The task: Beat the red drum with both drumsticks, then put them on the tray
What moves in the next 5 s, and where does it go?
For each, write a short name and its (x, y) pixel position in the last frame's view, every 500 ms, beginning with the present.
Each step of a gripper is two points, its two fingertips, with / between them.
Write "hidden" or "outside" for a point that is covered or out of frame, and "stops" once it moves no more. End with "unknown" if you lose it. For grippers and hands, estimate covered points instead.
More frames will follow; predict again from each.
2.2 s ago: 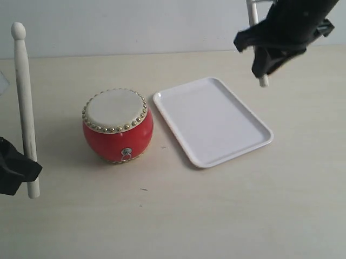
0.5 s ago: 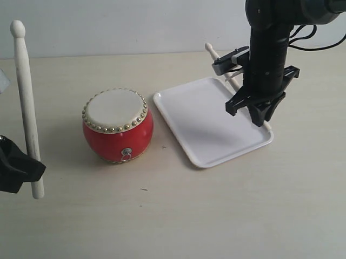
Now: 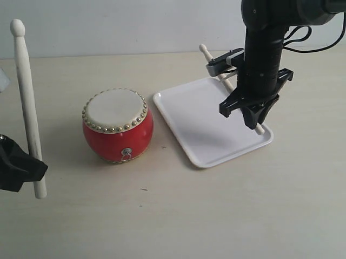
white wooden drumstick: (232, 90) (232, 97) (230, 97) (229, 99) (229, 101) (229, 104) (224, 115) stops
white wooden drumstick: (29, 110) (32, 109) (33, 109) (33, 109) (33, 109) (35, 109) (35, 109) (44, 122) (80, 144) (106, 140) (109, 137)
robot's left gripper: (36, 167)/(45, 173) (41, 167)/(49, 173) (41, 168)/(50, 173) (42, 168)/(50, 173) (42, 168)/(50, 173) (44, 168)/(52, 174) (44, 169)/(52, 174) (45, 169)/(53, 174) (95, 205)/(100, 210) (127, 193)/(131, 196) (129, 193)/(133, 196)
robot's right gripper: (250, 128)/(257, 124) (252, 133)/(258, 129) (247, 131)/(254, 127) (249, 132)/(255, 128) (249, 136)/(255, 132) (249, 138)/(255, 134) (247, 133)/(257, 127) (240, 81)/(253, 77) (171, 106)/(183, 105) (115, 118)/(134, 112) (81, 144)/(105, 135)

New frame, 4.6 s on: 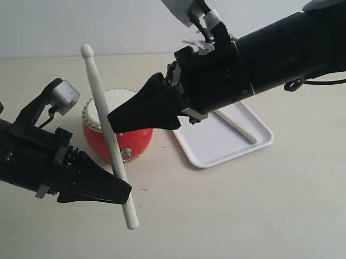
white wooden drumstick: (110, 138) (109, 137) (109, 137) (131, 109) (222, 85) (217, 111) (218, 123) (219, 123) (219, 121) (213, 115) (212, 116)
robot's left gripper: (128, 193)/(132, 196) (129, 193)/(133, 196) (129, 193)/(133, 197) (127, 184)/(140, 196) (120, 191)/(121, 191) (96, 191)/(96, 191) (95, 183)/(95, 183) stops
robot's right gripper: (107, 125)/(127, 117) (77, 141)/(102, 134) (87, 142)/(106, 136) (115, 115)/(123, 113) (208, 88)/(215, 85) (205, 113)/(211, 111) (209, 128)/(215, 126) (213, 129)/(218, 126) (210, 123)/(216, 121) (204, 118)/(210, 115) (204, 118)/(211, 115)

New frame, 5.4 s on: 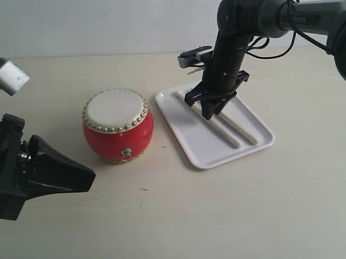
robot's left gripper: (96, 183)/(96, 183) (86, 167)/(86, 167) outside outside outside outside outside outside outside stops
robot's right gripper: (205, 118)/(215, 114) (218, 74)/(219, 73) (254, 36)/(254, 36) (338, 72)/(339, 72) outside stops

